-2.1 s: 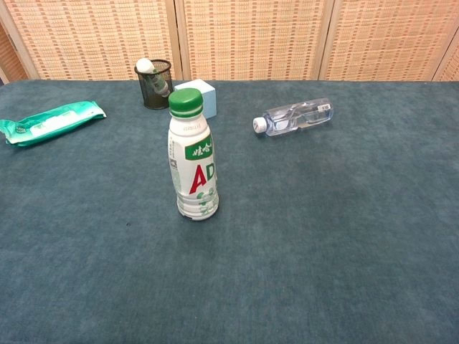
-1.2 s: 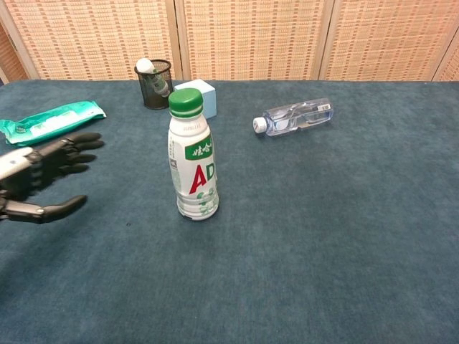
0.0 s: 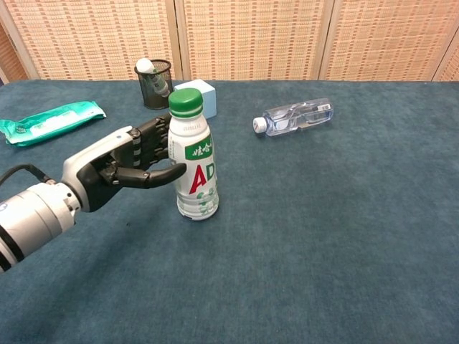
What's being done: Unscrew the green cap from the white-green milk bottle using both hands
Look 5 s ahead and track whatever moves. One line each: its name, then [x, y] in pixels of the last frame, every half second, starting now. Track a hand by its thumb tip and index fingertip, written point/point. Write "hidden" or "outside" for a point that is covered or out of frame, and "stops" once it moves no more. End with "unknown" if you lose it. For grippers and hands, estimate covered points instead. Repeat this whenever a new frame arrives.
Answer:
white-green milk bottle: [194, 162] [199, 162] [202, 161] [196, 163] [197, 163] [202, 166] [204, 167] [206, 168] stops
green bottle cap: [186, 100] [201, 101] [206, 101] [192, 99] [196, 98] [205, 102] [210, 102] [214, 103] [220, 106] [224, 107] [218, 106]
left robot hand: [184, 168]/[183, 115] [213, 171]/[205, 120] [222, 172]/[214, 132] [217, 163]/[218, 146] [218, 164]/[219, 147] [224, 168]/[225, 153] [227, 168]/[227, 153] [230, 170]/[230, 155] [234, 173]/[234, 160] [236, 175]/[236, 163] [234, 174]/[234, 163]
right robot hand: outside outside outside outside [433, 138]/[384, 55] [306, 126]/[258, 84] [276, 134]/[232, 95] [264, 136]/[223, 96] [254, 139]/[213, 100] [255, 141]/[212, 104] [275, 133]/[234, 98]

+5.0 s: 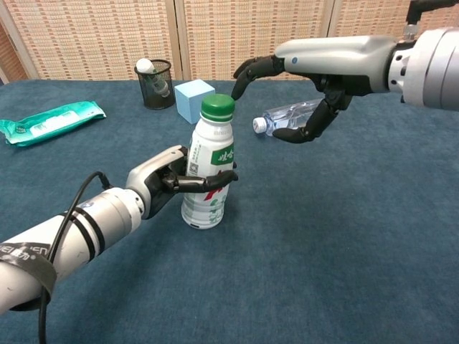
white-green milk bottle: [209, 169] [211, 171] [212, 171] [209, 168] [198, 163] [188, 160] [176, 161] [164, 165] [162, 189] [177, 189] [176, 198]
green bottle cap: [218, 106] [222, 109] [267, 185] [333, 294] stops
left robot hand: [234, 174]/[234, 163] [236, 178]/[237, 168] [238, 180]/[238, 171] [234, 177]/[232, 166] [223, 172]/[215, 154] [213, 167]/[207, 133] [198, 176]/[199, 130] [176, 188]/[189, 131] [159, 209]/[185, 156] [158, 198]/[188, 140] [130, 174]/[159, 113]
right robot hand: [275, 133]/[234, 98] [272, 136]/[235, 103] [264, 140]/[224, 106] [267, 137]/[219, 94] [293, 118]/[243, 58] [304, 112]/[252, 49] [315, 107]/[263, 42] [330, 109]/[278, 43] [339, 112]/[285, 45] [358, 112]/[305, 46] [415, 115]/[361, 44]

